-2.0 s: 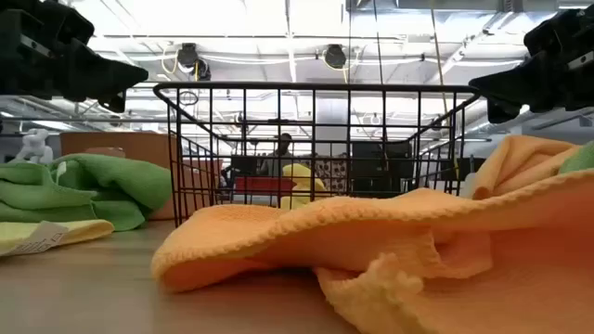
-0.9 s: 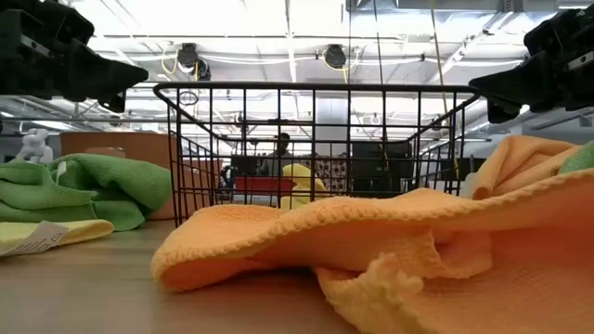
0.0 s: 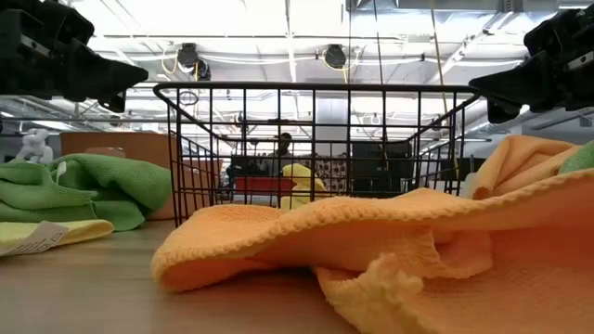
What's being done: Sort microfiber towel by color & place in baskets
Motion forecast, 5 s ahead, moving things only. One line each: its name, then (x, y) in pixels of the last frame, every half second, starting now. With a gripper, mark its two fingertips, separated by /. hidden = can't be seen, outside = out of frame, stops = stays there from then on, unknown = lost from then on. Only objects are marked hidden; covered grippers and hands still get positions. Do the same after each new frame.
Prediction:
robot's left gripper: (143, 78)/(143, 77) (143, 78)/(143, 77) (143, 78)/(143, 77) (143, 77)/(143, 77) (143, 77)/(143, 77) (143, 77)/(143, 77) (144, 73)/(144, 73) (141, 40)/(141, 40) outside outside outside

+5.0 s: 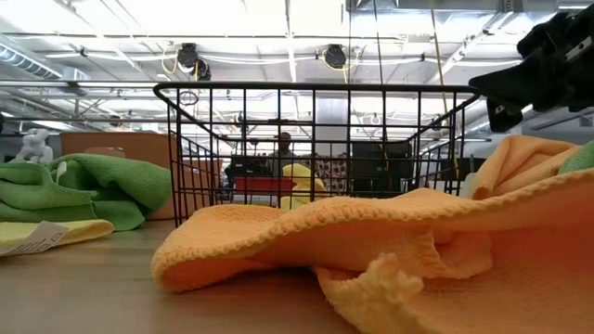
robot's left gripper: outside outside outside outside outside (266, 36)/(269, 33) (272, 47)/(275, 45) (285, 95)/(289, 94) (295, 136)/(306, 138) (295, 158)/(306, 159) (299, 188)/(308, 191)
robot's right gripper: (470, 83)/(470, 83) (495, 1)/(495, 1) outside outside (437, 11)/(437, 11) (431, 36)/(431, 36) (429, 57)/(429, 57) (423, 74)/(423, 74) stops

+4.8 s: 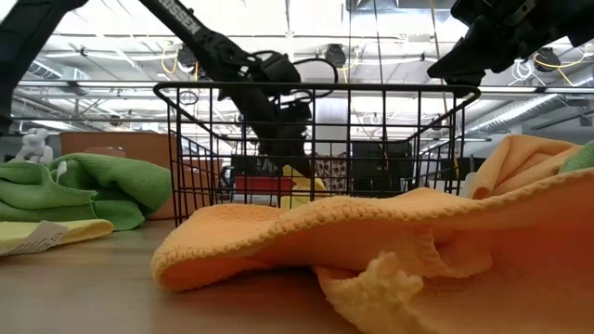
yellow microfiber towel: (305, 192) (311, 188) (316, 184) (327, 163) (340, 138) (349, 118) (346, 104) (340, 103) (350, 98) (380, 82) (411, 66)
robot's left gripper: (299, 174)/(309, 176) (301, 192)/(309, 195) (310, 176)/(311, 177) (323, 112)/(324, 112) (329, 55)/(329, 55) (332, 24)/(332, 24) outside outside (323, 27)/(324, 25) (306, 62)/(306, 50) (320, 25)/(326, 12)
robot's right gripper: (427, 73)/(427, 73) (427, 73)/(427, 73) (427, 73)/(427, 73) (411, 80)/(411, 80) (386, 61)/(391, 68) (372, 55)/(376, 71) (340, 47)/(352, 69) (300, 61)/(307, 68) (337, 53)/(337, 53) (364, 12)/(365, 12) outside

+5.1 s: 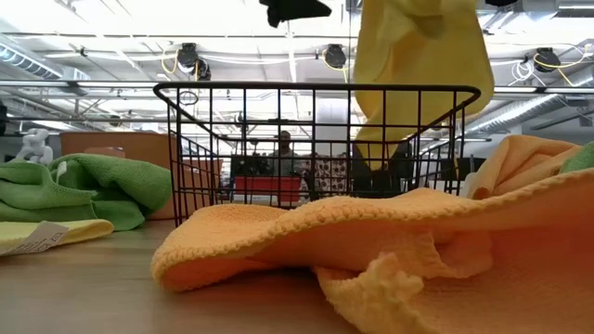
yellow microfiber towel: (417, 63) (423, 62) (428, 61) (431, 62) (431, 63) (424, 61) (390, 40) (380, 23) (379, 13) (379, 11) (365, 32)
robot's left gripper: (330, 14)/outside (362, 7)/outside (372, 29)/outside (391, 18)/outside (409, 19)/outside (402, 6)/(403, 4) outside outside outside outside outside
robot's right gripper: outside outside outside outside outside outside/(406, 0) (440, 23)/(433, 36) (417, 33)/(413, 53) (385, 50)/(389, 60) (379, 41)/(383, 52) outside

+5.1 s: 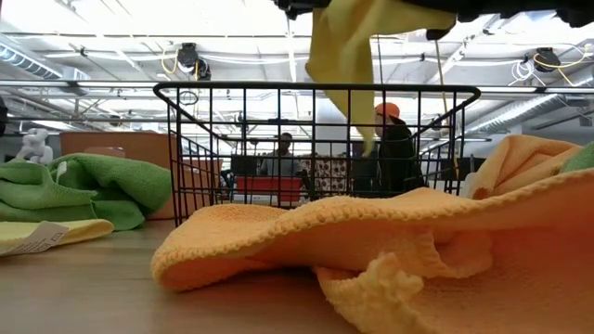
yellow microfiber towel: (362, 37) (360, 52) (360, 50) (362, 37) (368, 45) (369, 51) (364, 59) (376, 62) (417, 56) (448, 66) (462, 97)
robot's left gripper: (351, 1)/(351, 1) (341, 31)/(342, 31) (343, 0)/outside outside outside outside outside outside (308, 48)/(305, 44) (298, 76)/(297, 71) (311, 68)/(313, 60)
robot's right gripper: outside outside (413, 6)/(420, 14) outside outside outside/(368, 4) (337, 16)/(335, 37) (346, 44)/(345, 44) (392, 26)/(392, 26) (430, 33)/(430, 33) (445, 88)/(445, 88)

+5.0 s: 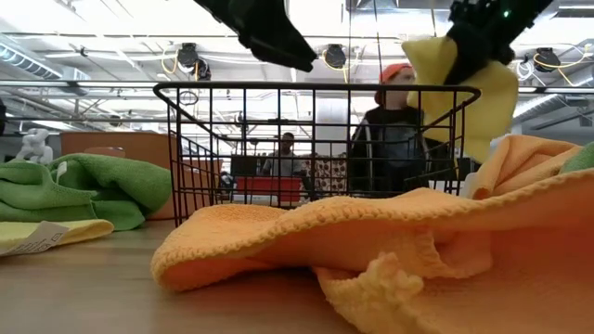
yellow microfiber towel: (462, 97) (464, 128) (466, 158) (469, 174) (469, 176) (471, 180) (471, 182) (468, 189) stops
robot's left gripper: (311, 68)/(313, 60) (315, 56)/(317, 42) (315, 53)/(317, 40) (315, 53)/(316, 40) (315, 50)/(314, 34) (315, 50)/(312, 34) (314, 50)/(312, 34) (312, 48)/(307, 32) stops
robot's right gripper: (445, 88)/(445, 88) (460, 130)/(460, 130) (475, 161)/(475, 161) (481, 184)/(483, 184) (483, 180)/(497, 179) (465, 153)/(484, 154) (463, 169)/(465, 168) (471, 205)/(471, 205) (466, 182)/(466, 182) (479, 180)/(479, 180) (475, 211)/(475, 211)

